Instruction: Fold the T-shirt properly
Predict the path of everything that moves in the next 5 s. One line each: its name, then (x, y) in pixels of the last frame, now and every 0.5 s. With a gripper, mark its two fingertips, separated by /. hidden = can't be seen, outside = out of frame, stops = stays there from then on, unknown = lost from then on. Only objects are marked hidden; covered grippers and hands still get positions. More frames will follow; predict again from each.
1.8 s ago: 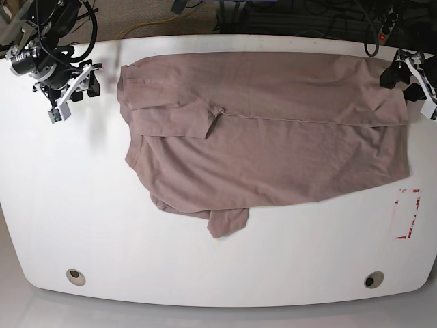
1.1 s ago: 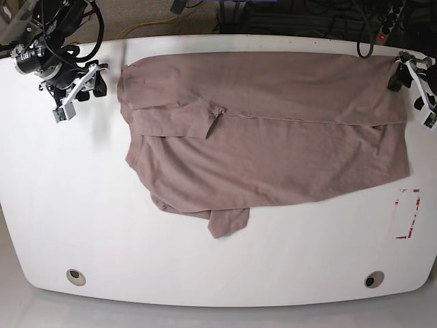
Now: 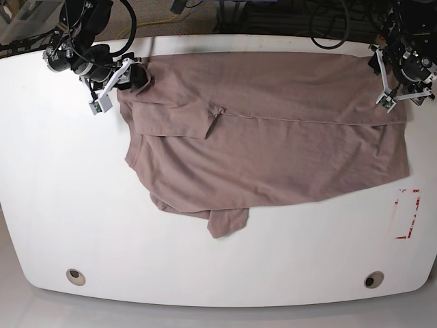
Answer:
dusty pink T-shirt: (257, 129) (253, 127) (251, 126) (251, 127) (251, 127) (251, 126) (251, 128) (250, 129) (250, 130) (250, 130) (239, 123)
robot's left gripper: (401, 97)/(379, 80) (412, 97)/(392, 79) (412, 108)/(391, 89) (415, 123)/(394, 103) (425, 118)/(403, 99) (421, 106)/(399, 88) (420, 100)/(398, 82) (420, 100)/(398, 82) (423, 113)/(398, 99) (425, 99)/(400, 92) (433, 93)/(408, 86)
robot's right gripper: (140, 84)/(127, 86) (125, 88)/(122, 88) (95, 86)/(92, 87) (114, 107)/(93, 112) (138, 127)/(116, 133) (146, 124)/(132, 128) (137, 129)/(136, 129) (135, 137)/(128, 139) (124, 131)/(104, 138) (131, 97)/(112, 104) (127, 89)/(124, 90)

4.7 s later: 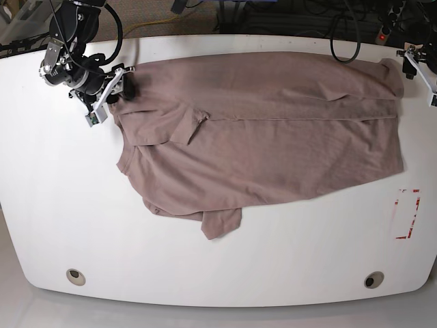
dusty pink T-shirt: (251, 130) (232, 119) stops
robot's left gripper: (436, 90)/(411, 83) (419, 99)/(393, 89) (408, 115)/(383, 104) (412, 137)/(385, 127) (412, 136)/(386, 126) (412, 132)/(386, 122) (411, 136)/(385, 126) (420, 154)/(388, 164) (399, 160)/(370, 171) (387, 170)/(366, 178) (376, 171)/(375, 172)
robot's right gripper: (131, 94)/(117, 98) (112, 78)/(110, 79) (113, 89)/(90, 95) (101, 134)/(79, 138) (109, 192)/(90, 193) (131, 198)/(113, 197) (137, 198)/(134, 198) stops

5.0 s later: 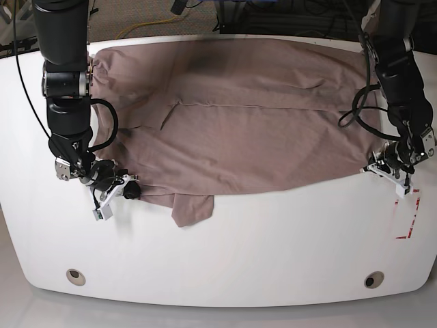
dusty pink T-shirt: (229, 119) (227, 125) (223, 136) (223, 128) (224, 117) (224, 108) (224, 108) (224, 108) (225, 108) (220, 110) (217, 111)
robot's left gripper: (376, 171)/(375, 172) (370, 177)/(370, 177) (372, 198)/(372, 198) (373, 192)/(373, 192) (384, 161)/(384, 160) (380, 125)/(380, 125) (396, 129)/(373, 119) (398, 130)/(375, 120) (398, 129)/(375, 119) (397, 129)/(375, 119) (396, 119)/(374, 110)
robot's right gripper: (137, 196)/(136, 196) (139, 212)/(138, 213) (125, 219)/(124, 220) (108, 198)/(107, 199) (90, 164)/(89, 164) (100, 129)/(84, 132) (108, 160)/(83, 166) (147, 163)/(126, 168) (148, 167)/(147, 168) (125, 181)/(125, 181) (118, 152)/(118, 152)

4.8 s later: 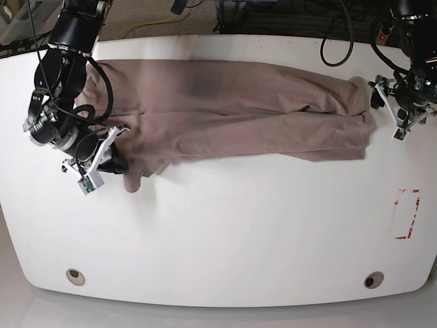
dusty pink T-shirt: (217, 112) (216, 110) (215, 108) (212, 110) (209, 112) (207, 115) stops
robot's left gripper: (397, 121)/(375, 112) (396, 118)/(374, 110) (396, 120)/(374, 111) (380, 156)/(357, 143) (342, 147)/(320, 133) (352, 133)/(332, 120) (388, 146)/(366, 135) (372, 133)/(350, 128) (348, 124)/(327, 121) (356, 124)/(334, 119) (360, 118)/(338, 115)
robot's right gripper: (125, 169)/(124, 169) (109, 137)/(109, 137) (109, 114)/(96, 117) (89, 118)/(71, 122) (126, 106)/(110, 111) (113, 127)/(97, 129) stops

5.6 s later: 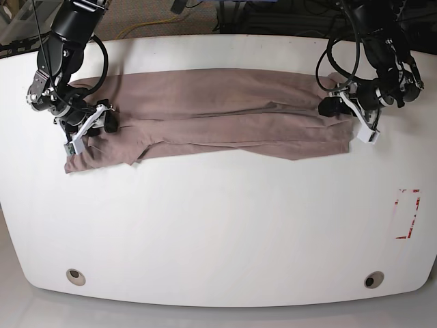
dusty pink T-shirt: (206, 115) (199, 117) (177, 116) (165, 117) (161, 117) (163, 118) (163, 118) (163, 118) (168, 120) stops
robot's left gripper: (332, 120)/(323, 119) (307, 139)/(304, 138) (246, 142)/(244, 139) (189, 138)/(188, 135) (169, 142)/(158, 116) (224, 157)/(210, 131) (241, 130)/(238, 122) (210, 143)/(208, 135) (170, 171)/(167, 162) (207, 158)/(203, 149) (194, 124)/(193, 115)
robot's right gripper: (114, 127)/(98, 129) (115, 128)/(100, 129) (116, 128)/(100, 129) (116, 128)/(100, 129) (118, 127)/(102, 129) (121, 129)/(105, 130) (121, 129)/(105, 130) (121, 129)/(105, 130) (125, 130)/(109, 131) stops

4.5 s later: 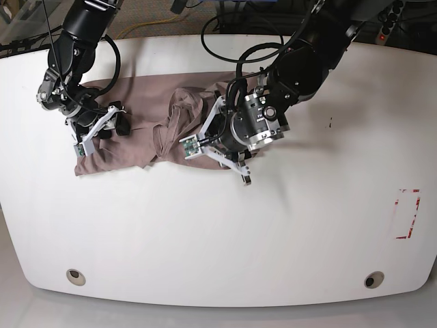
dusty pink T-shirt: (169, 121) (169, 121) (169, 121) (170, 121) (171, 121) (173, 121) (173, 120) (173, 119) (175, 119) (181, 120) (187, 122)
robot's left gripper: (207, 158)/(203, 149) (194, 124)/(193, 115) (157, 139)/(156, 130) (195, 147)/(193, 138) (168, 96)/(168, 87) (131, 99)/(131, 90) (216, 146)/(211, 139) (249, 136)/(243, 130) (258, 137)/(253, 131) (260, 142)/(255, 136) (264, 157)/(258, 150)
robot's right gripper: (126, 130)/(110, 131) (126, 130)/(110, 131) (126, 130)/(111, 131) (129, 130)/(113, 131) (130, 130)/(114, 131) (130, 130)/(114, 131) (129, 129)/(113, 131) (108, 153)/(89, 154) (86, 137)/(65, 129) (116, 133)/(97, 126) (121, 131)/(120, 131)

